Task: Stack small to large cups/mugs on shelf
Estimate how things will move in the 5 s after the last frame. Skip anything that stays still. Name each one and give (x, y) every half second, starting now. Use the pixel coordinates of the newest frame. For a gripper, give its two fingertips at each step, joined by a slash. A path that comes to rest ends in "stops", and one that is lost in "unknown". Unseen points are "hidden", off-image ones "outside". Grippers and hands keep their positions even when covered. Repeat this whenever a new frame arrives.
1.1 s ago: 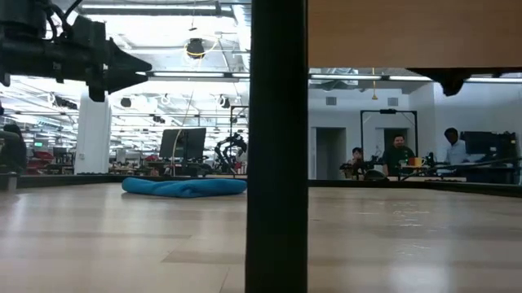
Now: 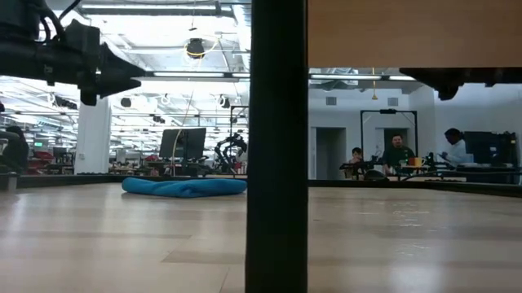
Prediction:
robot's left gripper: (141, 82)/(144, 74) (141, 79)/(144, 71) (139, 95)/(143, 88) (141, 84)/(144, 78) (140, 98)/(142, 92) stops
robot's right gripper: (398, 60)/(398, 67) (396, 67)/(396, 74) (396, 71)/(395, 78) (395, 73)/(395, 80) (394, 85)/(394, 92) stops

